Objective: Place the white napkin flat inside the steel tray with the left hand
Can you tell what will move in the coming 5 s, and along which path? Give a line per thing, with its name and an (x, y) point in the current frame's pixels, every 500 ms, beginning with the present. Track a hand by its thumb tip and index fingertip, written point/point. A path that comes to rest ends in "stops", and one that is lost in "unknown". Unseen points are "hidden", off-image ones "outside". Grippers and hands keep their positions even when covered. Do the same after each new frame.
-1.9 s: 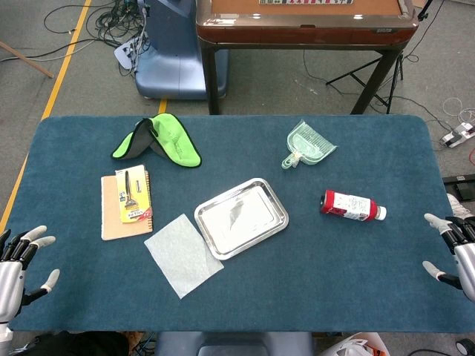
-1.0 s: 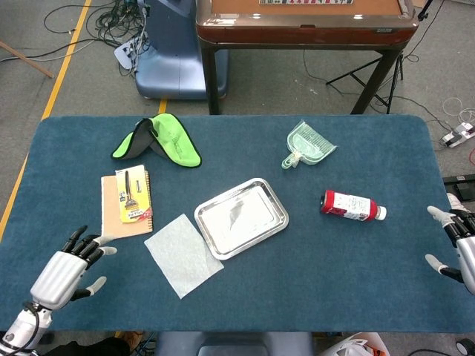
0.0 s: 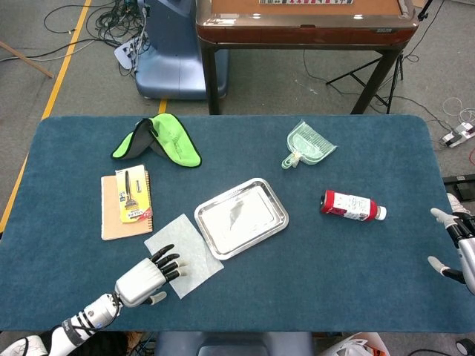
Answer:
white napkin: (183, 256) (183, 256) (183, 256) (183, 256) (183, 256) (183, 256) (184, 255) (185, 252) (185, 247) (182, 245) (186, 241)
left robot hand: (165, 294)/(186, 273) (171, 293)/(192, 271) (175, 293)/(197, 271) (176, 293)/(200, 271) (174, 295)/(199, 269) (174, 295)/(202, 265) (178, 293)/(205, 260) (186, 289)/(206, 253) (193, 278)/(209, 245) (191, 272)/(201, 250) (193, 258)/(199, 239)
right robot hand: (430, 258)/(433, 211) (431, 258)/(434, 211) (433, 259)/(436, 211) (435, 260)/(438, 212) (437, 262)/(440, 213) stops

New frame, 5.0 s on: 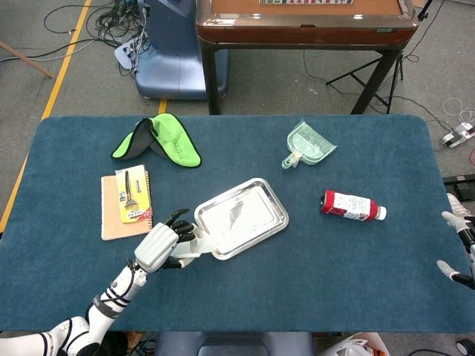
white napkin: (186, 241) (215, 227) (244, 231) (235, 232) (230, 231) (231, 225) (236, 218) stops
left robot hand: (193, 258)/(199, 239) (217, 238)/(221, 217) (243, 240)/(249, 222) (219, 235)/(229, 217) (203, 229)/(216, 207) (203, 217)/(214, 190) (206, 204)/(216, 177) (206, 211)/(217, 189) (211, 235)/(219, 216) (214, 249)/(219, 230) (213, 248)/(216, 231)

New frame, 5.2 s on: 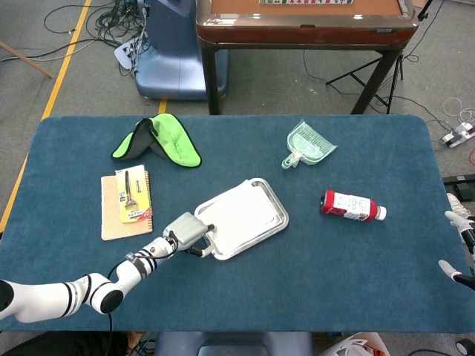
left robot hand: (212, 247)/(215, 230) (209, 243)/(211, 226) (214, 248)/(217, 230) (215, 249)/(219, 231) (223, 236)/(227, 215) (230, 227)/(234, 204) (233, 224)/(236, 202) (236, 227)/(239, 205) (229, 221)/(234, 197) (190, 212)/(198, 185) (136, 211)/(144, 179)
right robot hand: (440, 262)/(447, 214) (439, 260)/(445, 212) (441, 261)/(448, 212) (444, 262)/(452, 213) (443, 260)/(451, 212) (444, 260)/(452, 212) (445, 261)/(453, 213) (447, 262)/(455, 213) (447, 261)/(455, 212) (440, 260)/(446, 211) (430, 258)/(432, 210)

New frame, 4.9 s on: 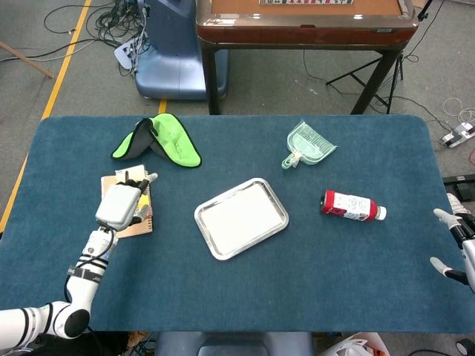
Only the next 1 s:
left robot hand: (147, 207)/(156, 176) (93, 228)/(96, 194) (73, 251)/(73, 214)
right robot hand: (432, 259)/(435, 211) (422, 257)/(421, 209) (407, 257)/(402, 210)

